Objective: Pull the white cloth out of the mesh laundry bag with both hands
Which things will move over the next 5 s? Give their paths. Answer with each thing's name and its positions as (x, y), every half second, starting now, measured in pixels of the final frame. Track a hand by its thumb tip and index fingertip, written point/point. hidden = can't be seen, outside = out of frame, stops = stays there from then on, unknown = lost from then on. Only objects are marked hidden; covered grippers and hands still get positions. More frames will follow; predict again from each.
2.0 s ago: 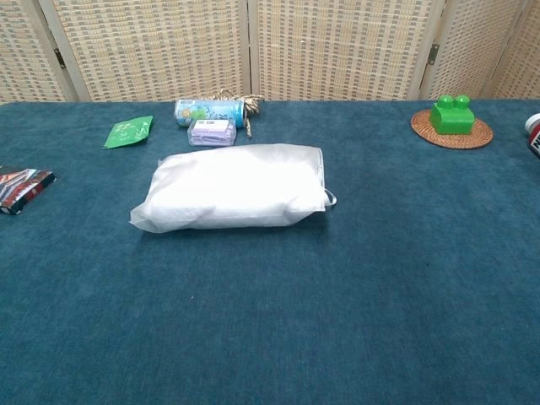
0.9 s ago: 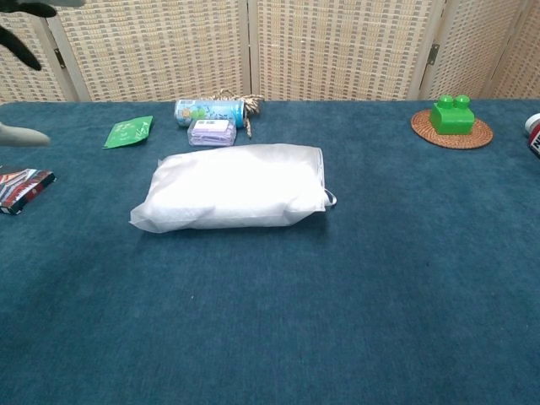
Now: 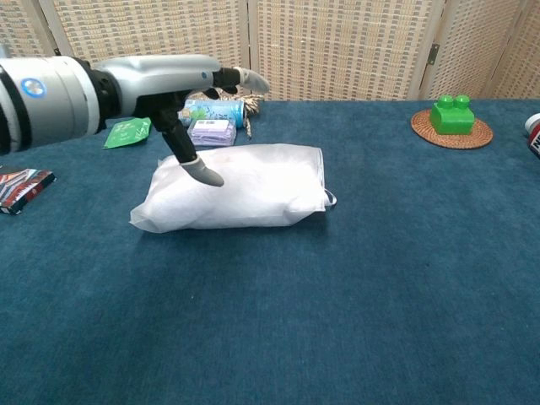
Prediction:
translucent mesh laundry bag: (234, 188) (234, 188) (234, 188) (227, 187) (221, 186) (219, 185) (225, 177) (234, 162) (246, 143) stops
white cloth: (236, 187) (236, 187) (236, 187) (230, 186) (224, 186) (223, 184) (230, 175) (239, 160) (251, 141) stops
left hand: (222, 183)/(268, 89) (243, 192)/(281, 111) (229, 208)/(265, 139) (211, 213)/(252, 151) (201, 213)/(246, 154) (206, 208)/(239, 156) (213, 198)/(240, 144) (219, 186)/(249, 126) (229, 169)/(263, 104) stops
right hand: outside outside outside outside outside outside outside outside (442, 107)/(439, 70) (370, 112)/(365, 73) (346, 127)/(327, 78)

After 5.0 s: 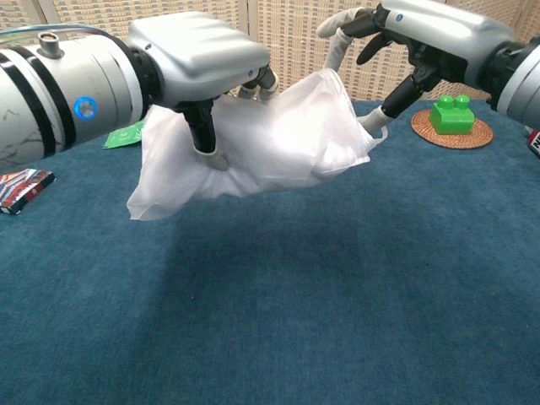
translucent mesh laundry bag: (246, 142) (244, 143) (238, 148) (238, 152) (229, 155) (198, 160) (191, 172) (210, 185) (250, 193) (272, 188) (281, 186)
white cloth: (250, 139) (248, 140) (242, 145) (241, 149) (232, 152) (217, 154) (221, 159) (250, 167) (283, 173) (305, 171) (315, 171)
left hand: (227, 168)/(262, 101) (226, 169)/(260, 104) (222, 171)/(253, 107) (224, 175)/(253, 108) (215, 177)/(245, 110) (175, 185)/(208, 114) (160, 203)/(201, 121) (156, 217)/(213, 131) (156, 232)/(212, 152) (165, 246)/(216, 183) (176, 252)/(222, 198)
right hand: (346, 127)/(327, 78) (338, 136)/(312, 84) (331, 142)/(313, 92) (328, 144)/(305, 100) (314, 132)/(293, 101) (294, 114)/(284, 103) (316, 110)/(305, 101) (329, 112)/(318, 105) (345, 111)/(335, 104) (368, 113)/(359, 108) (380, 115)/(371, 111)

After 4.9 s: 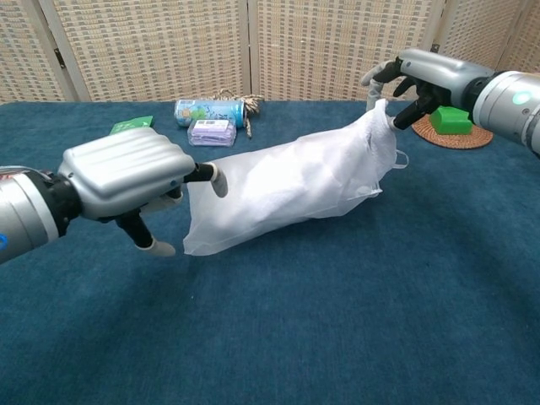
translucent mesh laundry bag: (281, 186) (282, 187) (283, 189) (284, 189) (286, 190) (287, 190) (287, 189) (280, 185) (241, 180) (179, 177) (157, 173)
white cloth: (315, 170) (316, 172) (318, 173) (318, 175) (318, 176) (318, 177) (318, 177) (321, 172) (335, 155) (359, 147) (377, 184)
left hand: (175, 251)/(222, 197) (181, 254)/(224, 203) (188, 256)/(222, 212) (195, 254)/(217, 219) (202, 249)/(215, 220) (207, 246)/(219, 218) (212, 237)/(222, 216) (205, 222)/(208, 211) (158, 207)/(155, 198) (95, 198)/(96, 185) (62, 201)/(101, 132)
right hand: (380, 115)/(370, 111) (380, 115)/(371, 112) (381, 116)/(371, 113) (380, 119)/(371, 116) (379, 121)/(371, 118) (378, 123)/(370, 120) (378, 124)/(370, 121) (385, 118)/(377, 114) (409, 93)/(400, 87) (427, 76)/(417, 66) (425, 94)/(413, 33)

